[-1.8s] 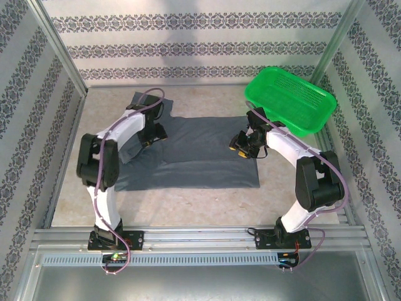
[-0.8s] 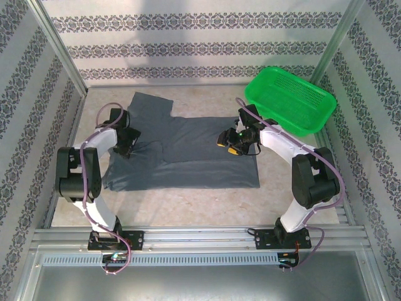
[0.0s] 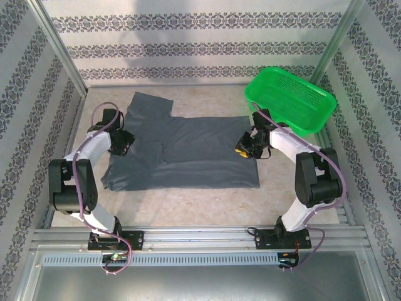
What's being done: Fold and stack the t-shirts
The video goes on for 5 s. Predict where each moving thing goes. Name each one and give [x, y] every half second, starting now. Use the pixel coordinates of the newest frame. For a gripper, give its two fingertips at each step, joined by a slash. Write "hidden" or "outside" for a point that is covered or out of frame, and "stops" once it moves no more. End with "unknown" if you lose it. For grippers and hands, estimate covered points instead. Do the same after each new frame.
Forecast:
dark gray t-shirt: [177, 150] [174, 152] [163, 161] stops
robot's left gripper: [128, 149]/[133, 143] [127, 165]/[130, 161] [111, 176]/[113, 171] [111, 124]/[116, 117] [117, 108]/[121, 102] [119, 101]/[125, 95] [125, 105]/[132, 99] [129, 109]/[129, 109] stops
robot's right gripper: [234, 150]/[238, 153] [239, 165]/[241, 166] [227, 173]/[231, 175] [224, 135]/[230, 138] [227, 125]/[232, 128] [228, 125]/[234, 128] [228, 125]/[233, 129] [230, 124]/[236, 128] [231, 121]/[236, 125] [229, 121]/[234, 125] [232, 125]/[232, 125]

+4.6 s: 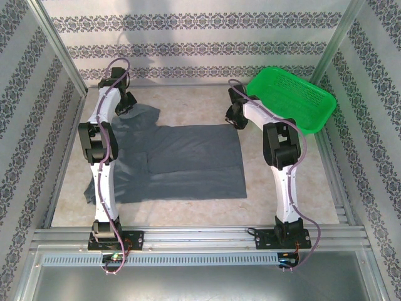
dark gray t-shirt: [163, 161] [164, 162] [166, 163] [167, 166] [167, 170] [167, 175] stops
robot's left gripper: [129, 109]/[129, 109] [127, 109]/[127, 109] [116, 123]/[116, 123] [98, 138]/[98, 138] [92, 160]/[93, 160] [93, 172]/[93, 172] [98, 187]/[98, 187] [98, 186]/[98, 186] [98, 186]/[98, 186] [98, 189]/[100, 187] [111, 156]/[114, 151]
robot's right gripper: [229, 121]/[233, 125] [232, 125]/[232, 125] [231, 118]/[232, 118] [236, 131]/[237, 131] [235, 150]/[236, 150] [238, 156]/[238, 156] [237, 161]/[242, 162] [236, 155]/[239, 156] [235, 163]/[236, 164] [234, 170]/[237, 170] [227, 156]/[230, 157]

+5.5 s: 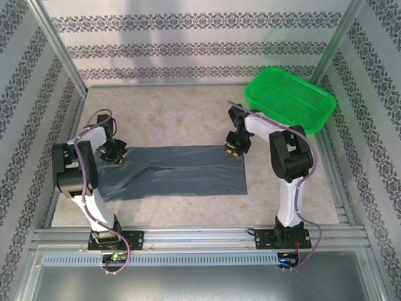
dark gray t-shirt: [169, 172] [170, 152] stops
robot's left gripper: [122, 161]/[124, 157] [126, 139]/[129, 134] [129, 136]/[135, 131] [134, 142]/[138, 140] [138, 145]/[138, 145] [148, 162]/[148, 162] [146, 167]/[148, 164] [107, 164]/[111, 158] [107, 162]/[112, 156] [109, 160]/[113, 155] [113, 159]/[113, 158]
robot's right gripper: [229, 153]/[232, 154] [226, 131]/[232, 134] [214, 126]/[222, 129] [213, 127]/[220, 130] [214, 131]/[221, 134] [214, 135]/[221, 139] [213, 138]/[220, 142] [191, 138]/[198, 140] stops

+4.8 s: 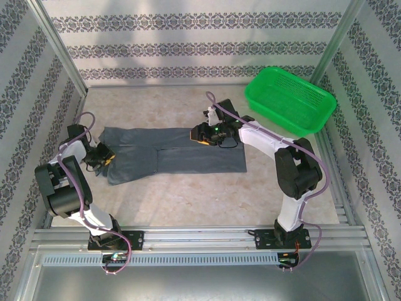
dark gray t-shirt: [169, 152] [169, 152] [169, 152] [169, 152] [169, 152] [170, 152] [170, 151] [170, 151] [175, 148] [186, 141] [203, 140]
robot's left gripper: [112, 158]/[114, 155] [112, 160]/[112, 160] [103, 145]/[104, 145] [105, 161]/[110, 157] [110, 161]/[110, 161] [107, 152]/[107, 151] [104, 146]/[104, 146] [106, 145]/[109, 141] [135, 152]/[137, 151] [159, 115]/[160, 113] [194, 103]/[196, 100]
robot's right gripper: [189, 139]/[196, 141] [191, 138]/[198, 140] [193, 138]/[200, 140] [194, 137]/[201, 140] [193, 137]/[200, 140] [194, 137]/[201, 139] [196, 136]/[203, 139] [218, 134]/[223, 136] [229, 141]/[233, 142] [228, 174]/[233, 175] [210, 186]/[215, 188]

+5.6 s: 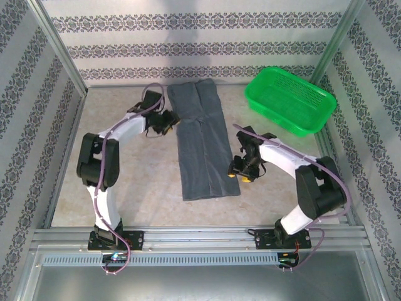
dark gray t-shirt: [203, 140] [203, 140] [202, 142] [200, 137] [198, 131] [198, 125] [198, 124] [198, 123] [198, 122] [199, 134] [200, 141]
robot's left gripper: [174, 127]/[180, 122] [177, 188]/[186, 183] [184, 194]/[184, 194] [178, 201]/[178, 201] [181, 160]/[181, 159] [177, 131]/[177, 131] [175, 127]/[179, 121] [170, 153]/[175, 145] [179, 158]/[182, 153] [180, 158]/[180, 158] [175, 173]/[175, 172]
robot's right gripper: [229, 176]/[239, 180] [229, 189]/[235, 190] [228, 195]/[229, 195] [224, 198]/[224, 199] [220, 157]/[221, 157] [215, 128]/[216, 128] [214, 117]/[221, 122] [222, 142]/[231, 149] [218, 151]/[223, 155] [220, 155]/[220, 155] [221, 180]/[222, 180]

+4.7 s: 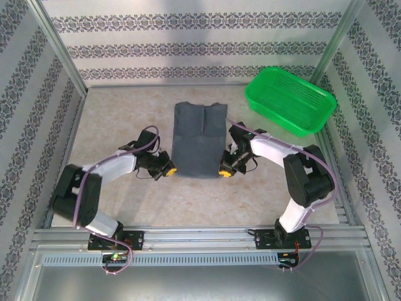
dark gray t-shirt: [200, 141] [200, 140] [200, 139] [200, 137] [200, 135] [172, 125] [126, 111] [115, 108] [112, 109] stops
robot's left gripper: [176, 171]/[176, 171] [174, 161]/[175, 161] [181, 116]/[181, 115] [173, 128]/[179, 120] [194, 160]/[199, 149] [199, 143]/[199, 143] [131, 121]/[132, 121] [112, 123]/[113, 120] [105, 122]/[117, 105] [102, 157]/[124, 151] [114, 150]/[136, 148]
robot's right gripper: [219, 174]/[220, 174] [221, 168]/[221, 169] [221, 123]/[221, 123] [225, 112]/[232, 118] [226, 141]/[233, 148] [228, 138]/[235, 145] [230, 138]/[236, 145] [229, 138]/[235, 144] [244, 123]/[261, 134] [267, 142]/[289, 146] [262, 137]/[283, 138]

